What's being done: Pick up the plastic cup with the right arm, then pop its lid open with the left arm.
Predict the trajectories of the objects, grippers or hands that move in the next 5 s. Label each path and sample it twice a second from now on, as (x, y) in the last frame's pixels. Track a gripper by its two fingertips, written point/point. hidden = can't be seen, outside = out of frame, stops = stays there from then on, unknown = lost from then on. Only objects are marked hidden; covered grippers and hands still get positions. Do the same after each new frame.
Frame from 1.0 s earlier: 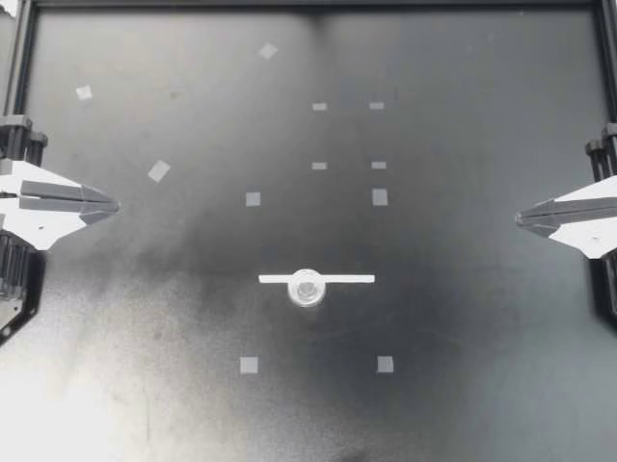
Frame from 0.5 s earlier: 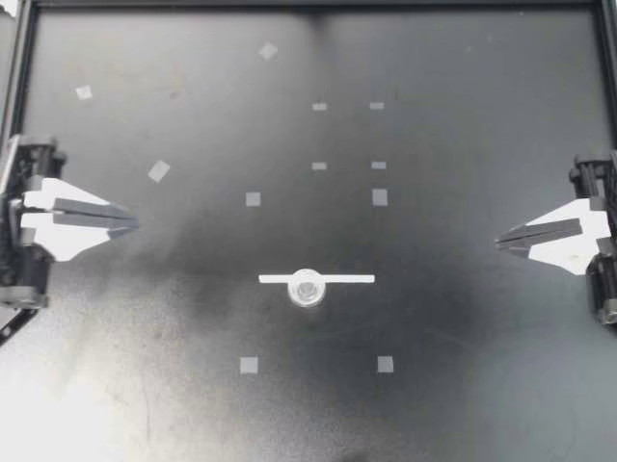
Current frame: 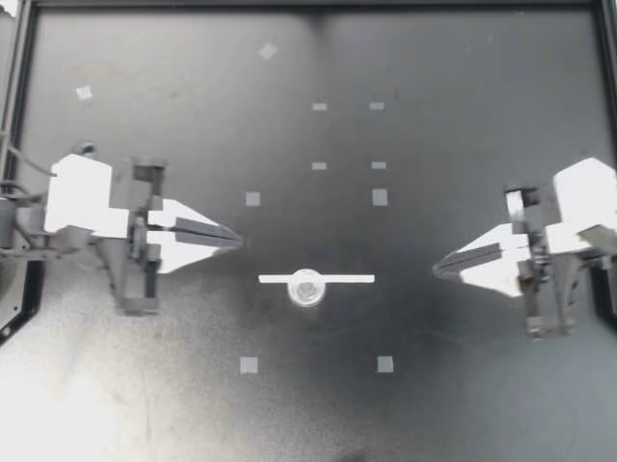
clear plastic cup: (307, 288) (307, 288) (307, 288) (307, 288) (307, 288) (307, 289) (309, 293) (312, 297) (367, 284) (394, 273) (373, 277)
clear plastic lid: (307, 287) (307, 287) (307, 287) (307, 287) (307, 287) (307, 288) (306, 293) (306, 298) (363, 283) (394, 272) (372, 276)
left gripper: (243, 240)/(243, 244) (285, 258)/(285, 263) (295, 272)/(294, 276) (298, 286)/(298, 290) (297, 289)/(296, 293) (296, 290)/(295, 294) (295, 290)/(294, 294) (293, 291)/(292, 294) (292, 266)/(292, 270) (314, 247)/(312, 252) (328, 257)/(321, 268)
right gripper: (433, 268)/(434, 272) (380, 268)/(381, 299) (340, 269)/(339, 306) (327, 272)/(326, 309) (318, 272)/(317, 310) (312, 274)/(310, 312) (310, 280)/(309, 310) (308, 287)/(308, 308) (360, 270)/(362, 300) (385, 255)/(389, 294) (366, 256)/(370, 298)

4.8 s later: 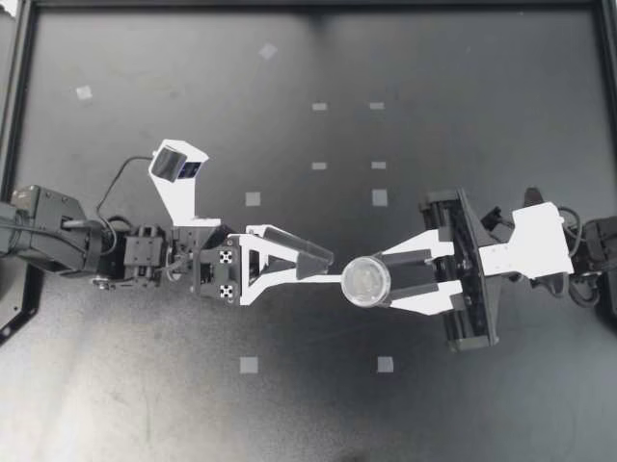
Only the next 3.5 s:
clear plastic cup: (365, 282) (384, 270) (411, 256) (440, 248) stops
clear plastic lid: (365, 281) (381, 268) (363, 260) (313, 273) (308, 275) stops
left gripper: (333, 257)/(328, 266) (322, 258)/(311, 270) (308, 253)/(295, 281) (301, 241)/(295, 294) stops
right gripper: (360, 260)/(364, 302) (375, 251)/(379, 290) (395, 239)/(399, 278) (418, 232)/(422, 273) stops

